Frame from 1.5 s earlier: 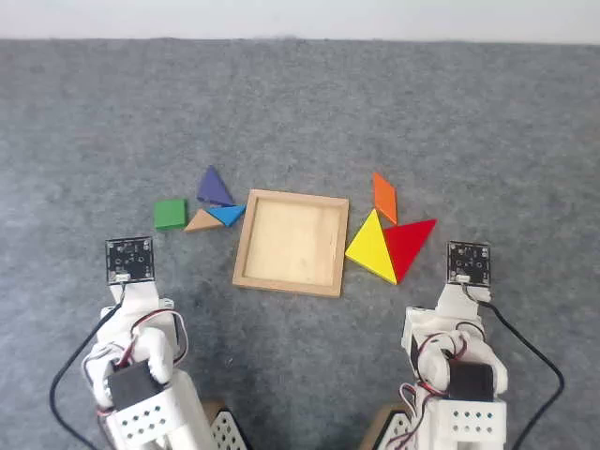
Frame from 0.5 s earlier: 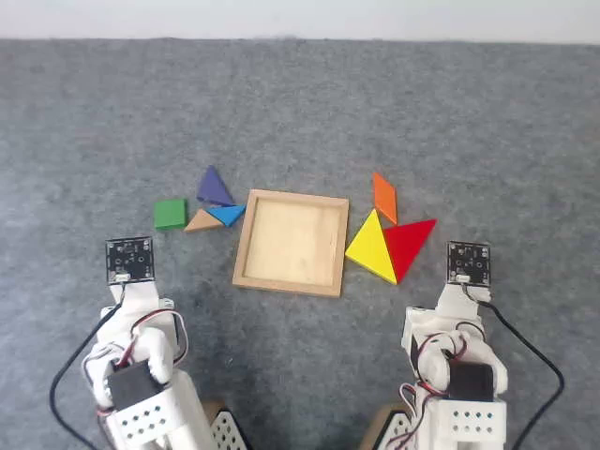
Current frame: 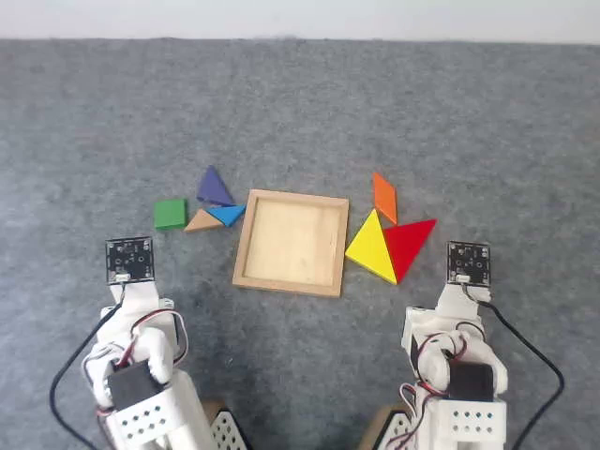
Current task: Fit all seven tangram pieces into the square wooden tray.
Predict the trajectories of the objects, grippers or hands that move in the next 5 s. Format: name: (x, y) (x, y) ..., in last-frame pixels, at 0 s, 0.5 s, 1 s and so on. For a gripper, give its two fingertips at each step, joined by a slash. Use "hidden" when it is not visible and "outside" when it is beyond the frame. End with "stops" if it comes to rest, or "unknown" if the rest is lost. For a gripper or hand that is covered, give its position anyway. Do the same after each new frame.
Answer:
large yellow triangle: (372, 248) (372, 248) (372, 248) hidden hidden hidden (373, 246) hidden (393, 241) hidden (394, 242)
large red triangle: (406, 244) (406, 244) (406, 244) (406, 244) (406, 244) (406, 244) (407, 242) (416, 242) hidden (431, 243) (432, 243)
orange parallelogram: (385, 198) (385, 198) (385, 198) hidden hidden hidden (384, 196) (387, 191) (389, 185) (389, 185) hidden
right gripper: (441, 298)/(452, 300) (441, 298)/(452, 300) (441, 298)/(452, 300) (414, 279)/(426, 279) (388, 259)/(399, 258) (361, 240)/(373, 236) (356, 245)/(368, 239) (361, 245)/(373, 237) (379, 244)/(391, 236) (367, 232)/(380, 224) (366, 230)/(384, 218)

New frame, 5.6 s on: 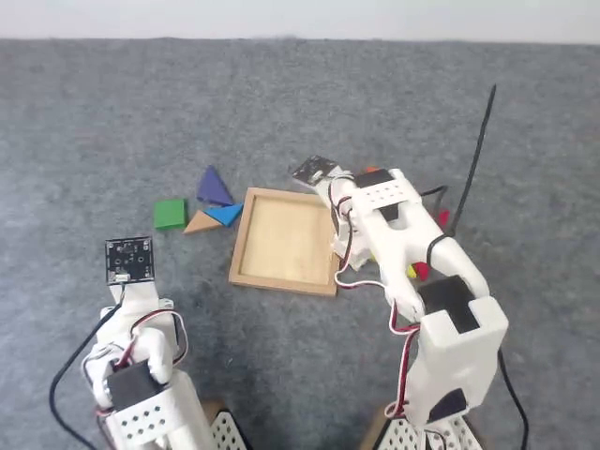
large yellow triangle: (391, 244) (391, 244) (389, 244) (384, 245) (379, 246) (376, 241) (372, 230) (372, 225) (371, 224) (370, 225) (362, 220)
right gripper: (360, 257)/(384, 236) (364, 264)/(389, 241) (360, 270)/(388, 244) (349, 272)/(384, 241) (349, 265)/(385, 235) (355, 257)/(390, 226) (366, 251)/(394, 217) (376, 242)/(402, 205) (349, 247)/(381, 211) (348, 244)/(381, 210) (350, 239)/(382, 206)

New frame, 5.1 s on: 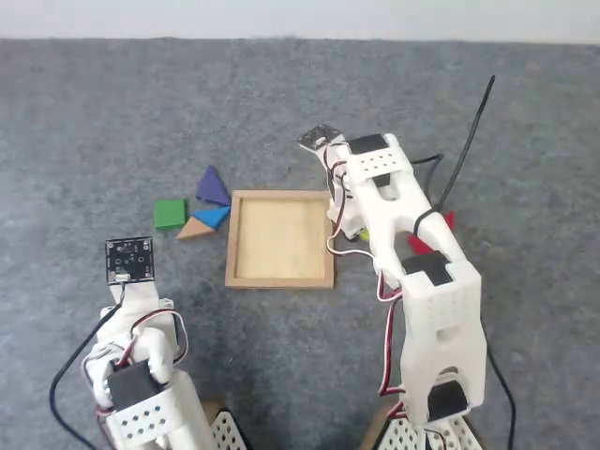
large yellow triangle: (360, 218) (357, 214) (356, 212) (356, 212) (354, 212) (354, 212) (354, 212) (355, 212) (361, 213) (378, 222) (381, 225)
right gripper: (351, 237)/(382, 205) (378, 235)/(402, 198) (385, 238)/(407, 200) (337, 233)/(367, 199) (334, 233)/(365, 200) (334, 233)/(363, 202) (334, 233)/(362, 203) (334, 232)/(361, 203) (336, 228)/(364, 199) (341, 226)/(368, 194) (360, 237)/(380, 197)

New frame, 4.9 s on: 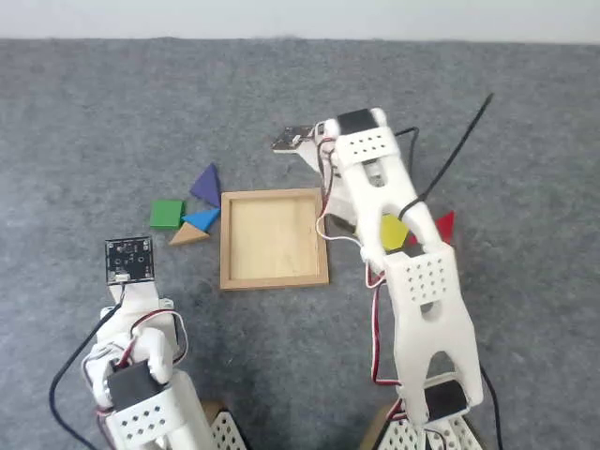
large yellow triangle: (381, 224) (383, 229) (384, 231) (385, 236) (385, 238) (385, 238) (385, 238) (385, 238) (385, 238) (388, 238) (392, 237)
right gripper: (352, 230)/(374, 193) (388, 259)/(396, 211) (392, 263)/(391, 216) (395, 264)/(395, 216) (397, 268)/(396, 216) (395, 268)/(393, 216) (388, 268)/(388, 217) (392, 266)/(390, 218) (392, 264)/(390, 221) (396, 267)/(393, 221) (401, 269)/(396, 221)

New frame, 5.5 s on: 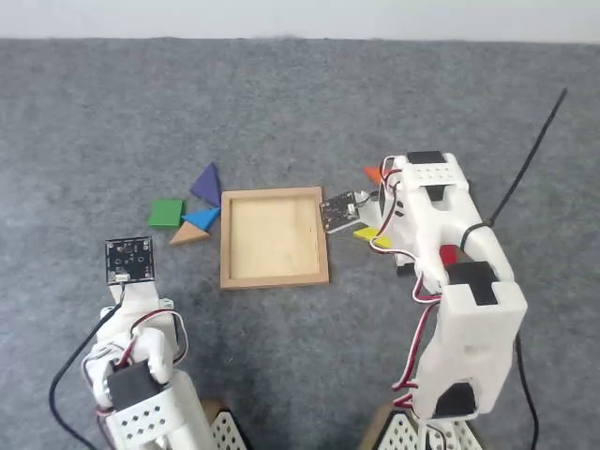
large yellow triangle: (395, 236) (397, 235) (399, 235) (397, 232) (394, 229) (394, 228) (396, 223) hidden hidden hidden (276, 200)
right gripper: (405, 271)/(398, 220) (410, 269)/(403, 219) (415, 267)/(407, 219) (413, 260)/(405, 216) (410, 254)/(403, 214) (409, 254)/(403, 214) (403, 252)/(403, 210) (361, 245)/(362, 202) (303, 240)/(301, 198) (283, 238)/(279, 197) (285, 226)/(278, 186)

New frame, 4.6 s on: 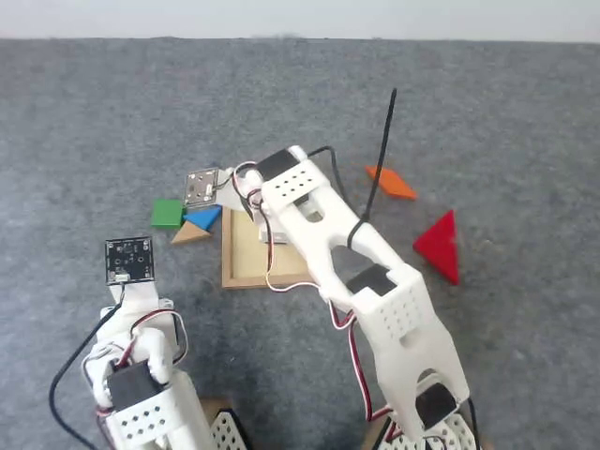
large yellow triangle: hidden (276, 200) (274, 204) (273, 207) (275, 215) (277, 224) (275, 223) (269, 215) (265, 204) stops
right gripper: (280, 238)/(277, 197) (286, 223)/(278, 184) (289, 217)/(274, 185) (291, 212)/(272, 185) (286, 215)/(278, 190) (281, 217)/(290, 197) (282, 221)/(293, 208) (278, 235)/(289, 224) (304, 227)/(315, 219) (364, 232)/(377, 228) (424, 236)/(439, 237)

